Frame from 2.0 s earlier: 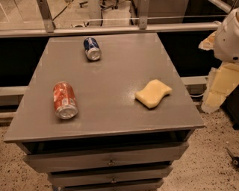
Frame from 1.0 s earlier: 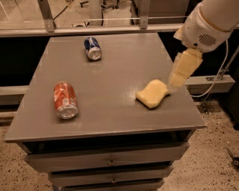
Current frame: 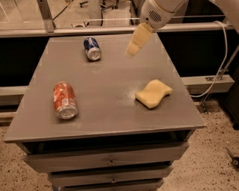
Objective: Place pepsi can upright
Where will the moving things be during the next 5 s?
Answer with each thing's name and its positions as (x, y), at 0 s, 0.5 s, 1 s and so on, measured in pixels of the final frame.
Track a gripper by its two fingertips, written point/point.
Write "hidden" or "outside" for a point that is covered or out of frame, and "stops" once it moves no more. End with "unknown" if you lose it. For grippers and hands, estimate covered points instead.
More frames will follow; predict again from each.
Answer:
blue pepsi can: (92, 49) (92, 49) (92, 49) (92, 49) (92, 49) (92, 49) (92, 49) (91, 48) (94, 42) (97, 30) (96, 23)
robot gripper: (128, 56)/(140, 19) (110, 49)/(126, 17) (87, 38)/(109, 16) (72, 34)/(100, 20) (64, 42)/(99, 28) (62, 50)/(98, 37) (69, 58)/(100, 46) (80, 53)/(97, 45) (84, 46)/(99, 37) (85, 32)/(99, 24) (84, 23)/(97, 16)

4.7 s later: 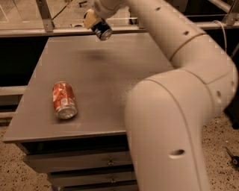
blue pepsi can: (98, 26) (96, 22) (93, 18) (89, 20) (87, 23) (90, 31) (94, 48) (102, 56) (109, 62) stops
robot gripper: (86, 27)/(99, 19) (83, 22)/(96, 14) (80, 16)/(93, 9) (77, 20)/(87, 11) (74, 22)/(84, 13) (78, 31)/(88, 21) (84, 49)/(93, 38) (92, 58)/(101, 46) (101, 64)/(108, 51) (102, 65)/(110, 52) (111, 69)/(120, 51)

